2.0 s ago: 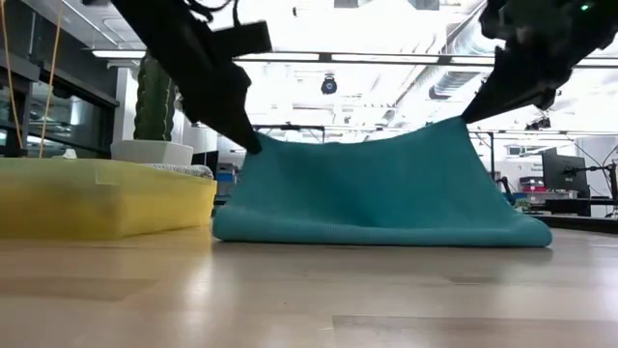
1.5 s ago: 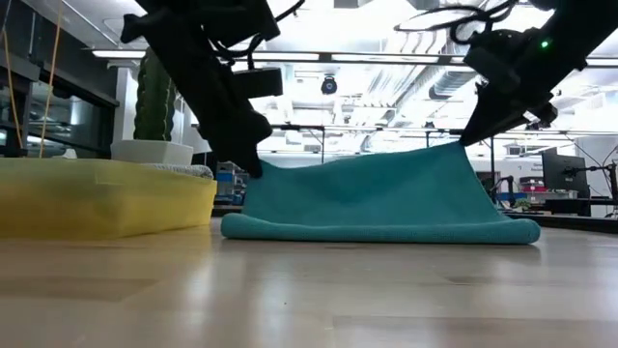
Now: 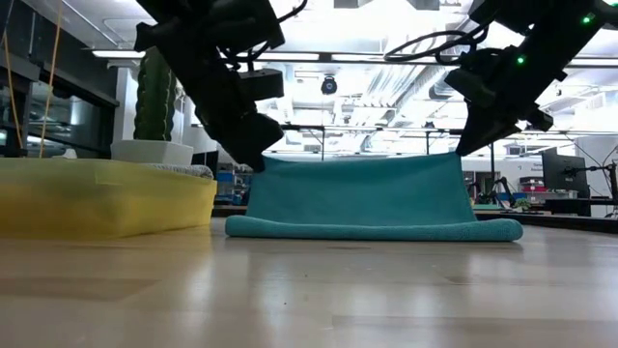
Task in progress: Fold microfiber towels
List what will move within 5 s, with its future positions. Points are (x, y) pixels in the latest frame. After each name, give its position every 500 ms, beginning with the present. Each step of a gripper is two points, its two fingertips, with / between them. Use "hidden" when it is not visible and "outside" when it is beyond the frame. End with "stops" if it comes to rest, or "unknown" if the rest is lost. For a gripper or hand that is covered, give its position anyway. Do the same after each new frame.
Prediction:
teal microfiber towel: (367, 204) (367, 204) (371, 224) (372, 229) (372, 229) (372, 229) (372, 229) (371, 230) (371, 231) (375, 231) (376, 220)
robot's left gripper: (262, 167)/(262, 168) (262, 165)/(263, 166) (261, 164)/(268, 172) (273, 151)/(280, 159) (263, 158)/(252, 162) (258, 208)/(248, 223) (248, 234)/(235, 251) (237, 246)/(235, 249) (236, 248)/(236, 248) (234, 247)/(234, 247) (209, 212)/(209, 212)
robot's right gripper: (460, 153)/(460, 153) (460, 153)/(460, 153) (452, 152)/(467, 154) (454, 163)/(471, 167) (464, 169)/(460, 175) (461, 160)/(454, 168) (460, 159)/(454, 168) (512, 205)/(489, 199) (516, 255)/(487, 243) (528, 246)/(526, 245) (592, 225)/(592, 225)

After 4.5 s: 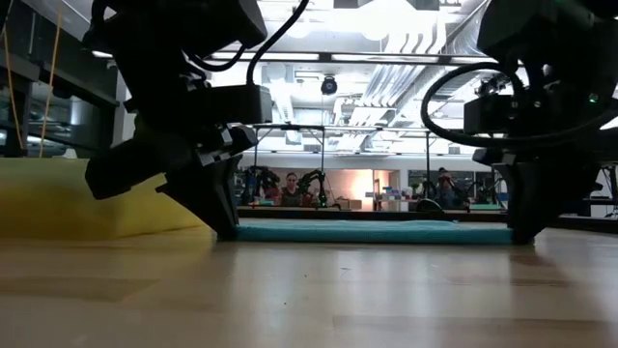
teal microfiber towel: (375, 231) (376, 220) (378, 208) (374, 210) (372, 214) (372, 222) (373, 227) stops
robot's left gripper: (234, 247)/(234, 247) (209, 212)/(209, 212) (233, 171)/(233, 171) (245, 178)/(245, 178) (248, 200)/(248, 200) (248, 198)/(249, 202) (258, 181)/(256, 193) (257, 202)/(246, 213) (243, 224)/(231, 232) (249, 201)/(236, 207) (271, 44)/(255, 29)
robot's right gripper: (528, 246)/(526, 245) (592, 225)/(592, 225) (527, 163)/(527, 163) (499, 193)/(499, 193) (489, 193)/(489, 193) (485, 191)/(484, 190) (479, 187)/(475, 181) (495, 175)/(482, 177) (492, 175)/(481, 177) (493, 190)/(507, 196) (502, 193)/(523, 202)

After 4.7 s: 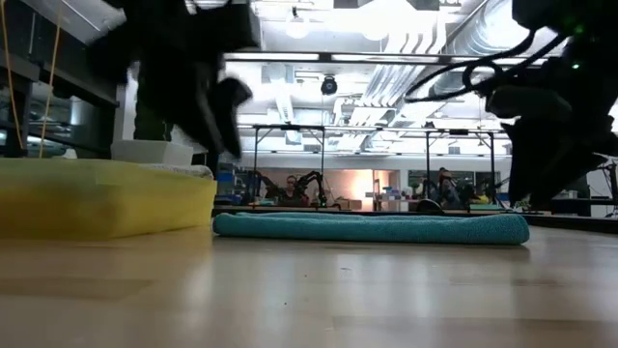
teal microfiber towel: (372, 228) (372, 228) (372, 228) (380, 228) (412, 219) (450, 208) (456, 200) (421, 196) (422, 191) (416, 192) (405, 196)
robot's left gripper: (242, 166)/(224, 167) outside outside outside outside outside outside (271, 102)/(269, 98) (318, 233)/(318, 233) (314, 232)/(314, 232) (319, 231)/(319, 231)
robot's right gripper: (515, 199)/(534, 203) (495, 198)/(518, 205) (475, 223)/(503, 232) (481, 239)/(503, 243) (541, 232)/(542, 232) (586, 191)/(586, 191) (487, 147)/(487, 147) (471, 142)/(471, 142) (475, 132)/(475, 132) (480, 125)/(480, 125) (437, 136)/(437, 136)

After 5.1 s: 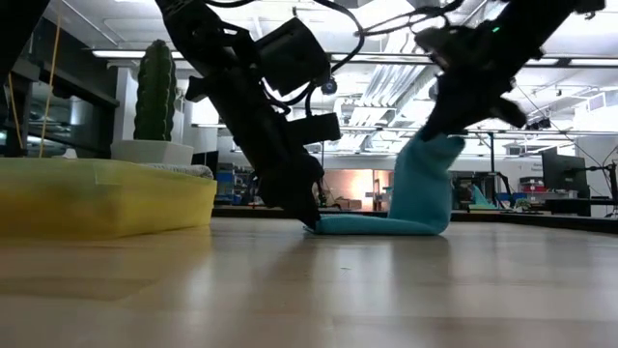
teal microfiber towel: (404, 196) (378, 209) (373, 212) (366, 209) (362, 210) (361, 213) stops
robot's left gripper: (319, 231)/(319, 231) (321, 231)/(321, 231) (321, 231)/(321, 231) (321, 228)/(321, 228) (315, 192)/(315, 192) (299, 92)/(299, 92) (284, 100)/(284, 100) (282, 84)/(282, 84) (263, 14)/(263, 14) outside outside
robot's right gripper: (428, 139)/(428, 139) (368, 173)/(368, 173) (352, 185)/(353, 186) (342, 159)/(360, 173) (367, 123)/(380, 135) (350, 175)/(364, 177) (356, 203)/(367, 202) (350, 172)/(361, 172) (374, 180)/(368, 173) (380, 219)/(371, 206) (386, 247)/(379, 237)

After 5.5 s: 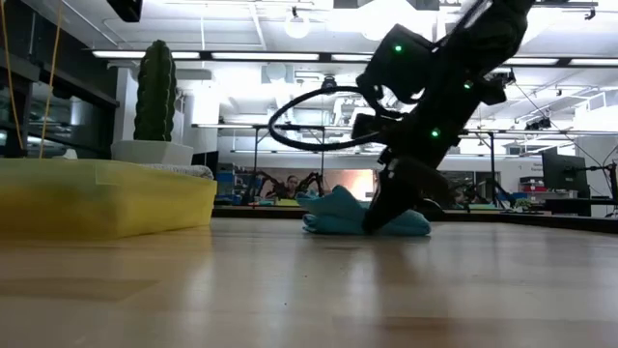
teal microfiber towel: (363, 214) (244, 107) (195, 106) (170, 133) (161, 140) (145, 142) (138, 147) (132, 151) stops
robot's left gripper: outside outside outside outside outside outside outside outside outside outside (217, 33)/(217, 33)
robot's right gripper: (374, 233)/(373, 232) (255, 79)/(255, 79) (190, 77)/(190, 77) (186, 129)/(186, 129) (166, 124)/(166, 124) (142, 135)/(146, 136) (127, 125)/(152, 134) (122, 125)/(149, 127) (207, 164)/(219, 152) (338, 154)/(349, 148) (382, 51)/(390, 66)

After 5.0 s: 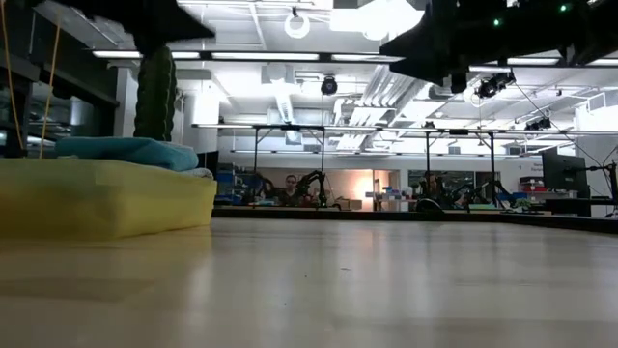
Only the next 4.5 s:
robot's left gripper: (217, 33)/(217, 33) (195, 135)/(195, 135) (170, 177)/(170, 177) (203, 127)/(203, 127) (204, 92)/(204, 92) (163, 71)/(163, 71) (145, 65)/(145, 65) stops
robot's right gripper: (382, 51)/(390, 66) (380, 58)/(389, 72) (380, 57)/(389, 71) (380, 56)/(389, 71) (380, 59)/(389, 73) (380, 61)/(389, 75) (380, 61)/(389, 75) (381, 57)/(388, 73) (445, 88)/(445, 90) (462, 76)/(462, 76)

